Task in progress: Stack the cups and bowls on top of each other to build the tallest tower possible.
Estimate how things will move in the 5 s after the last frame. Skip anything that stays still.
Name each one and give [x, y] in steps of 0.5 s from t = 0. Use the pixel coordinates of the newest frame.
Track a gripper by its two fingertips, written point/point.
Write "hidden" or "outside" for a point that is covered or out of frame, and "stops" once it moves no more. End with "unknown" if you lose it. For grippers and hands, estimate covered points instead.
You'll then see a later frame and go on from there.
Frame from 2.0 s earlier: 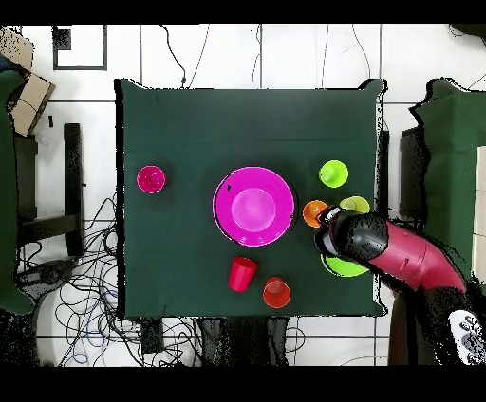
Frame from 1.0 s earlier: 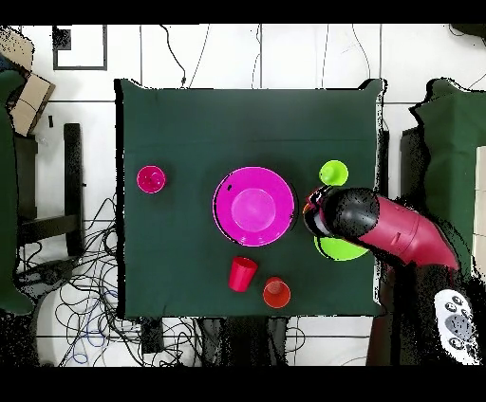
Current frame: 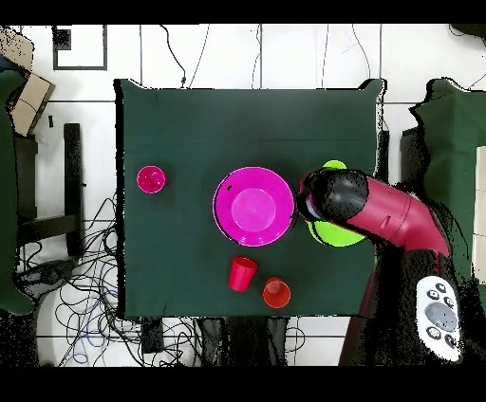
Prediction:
green bowl: [337, 215] [333, 210] [326, 209] [322, 212] [323, 217] [325, 222] [328, 217] [331, 208] [331, 203] [329, 201] [327, 202]
gripper: [330, 191]/[330, 191] [326, 187]/[326, 187] [318, 186]/[318, 186] [314, 189]/[314, 189] [312, 192]/[312, 192] [316, 199]/[316, 199] [317, 194]/[317, 194] [320, 183]/[320, 183] [326, 175]/[326, 175] [321, 175]/[321, 175] [319, 176]/[319, 176]

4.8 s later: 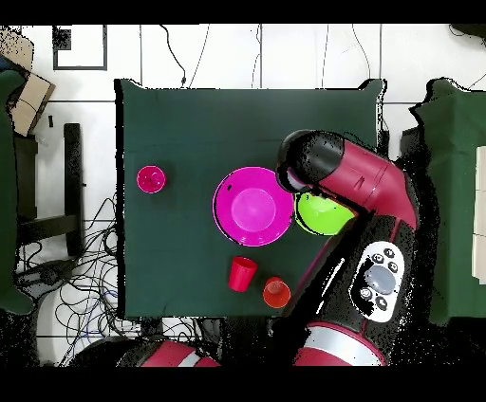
green bowl: [327, 202] [326, 202] [321, 202] [317, 203] [318, 201] [314, 199] [309, 197] [307, 197] [305, 196] [301, 195] [296, 195]
gripper: [319, 176]/[319, 176] [318, 175]/[318, 175] [313, 176]/[313, 176] [310, 178]/[310, 178] [312, 175]/[312, 175] [309, 171]/[309, 171] [305, 170]/[305, 170] [304, 170]/[304, 170] [302, 170]/[302, 170] [299, 169]/[299, 169] [293, 170]/[293, 170]

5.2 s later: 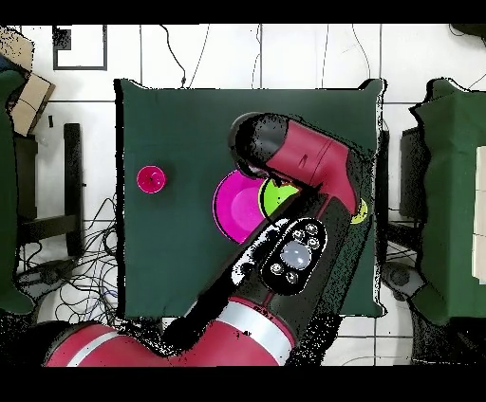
green bowl: [293, 196] [290, 196] [286, 196] [279, 195] [270, 194] [260, 203] [264, 205] [269, 205] [272, 206] stops
gripper: [293, 170]/[293, 170] [291, 169]/[291, 169] [289, 169]/[289, 169] [283, 166]/[283, 166] [276, 165]/[276, 165] [266, 176]/[266, 176] [269, 179]/[269, 179] [275, 180]/[275, 180] [278, 178]/[278, 178] stops

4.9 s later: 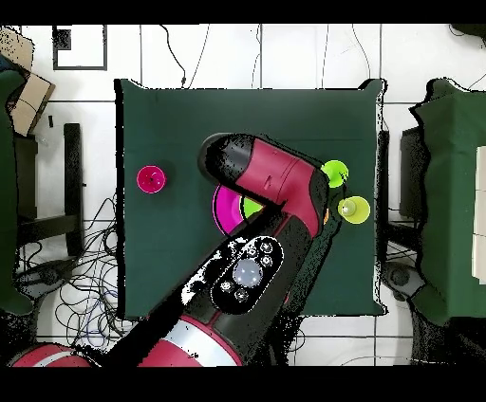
green bowl: [273, 206] [273, 206] [269, 204] stops
gripper: [279, 178]/[279, 178] [279, 175]/[279, 175] [273, 174]/[273, 174] [268, 175]/[268, 175] [269, 176]/[269, 176] [272, 175]/[272, 175] [273, 179]/[273, 179] stops

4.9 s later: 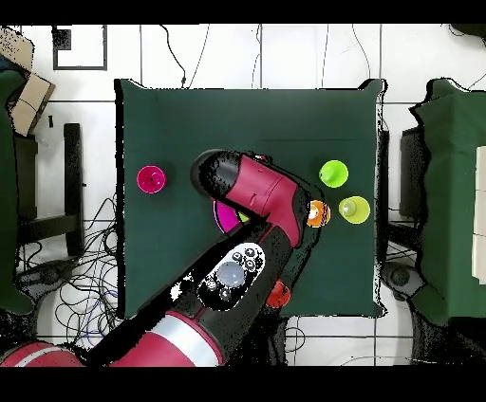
gripper: [272, 180]/[272, 180] [271, 180]/[271, 180] [271, 180]/[271, 180] [270, 175]/[272, 185] [270, 172]/[272, 188] [270, 171]/[272, 187] [274, 171]/[276, 187] [284, 171]/[285, 189] [309, 170]/[308, 188] [323, 170]/[321, 188] [329, 165]/[328, 183]

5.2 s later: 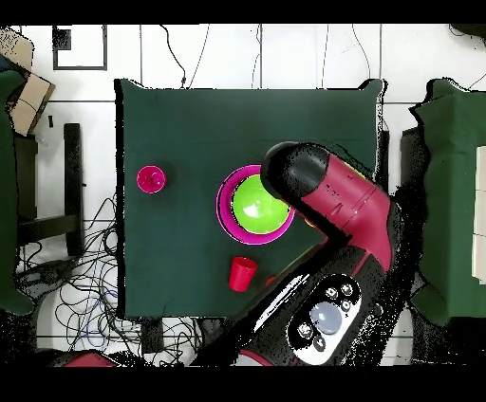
gripper: [330, 165]/[329, 183] [339, 164]/[338, 181] [347, 164]/[346, 181] [349, 161]/[350, 178] [347, 161]/[347, 178] [341, 163]/[342, 179] [341, 170]/[342, 187] [343, 176]/[344, 192] [345, 176]/[346, 193] stops

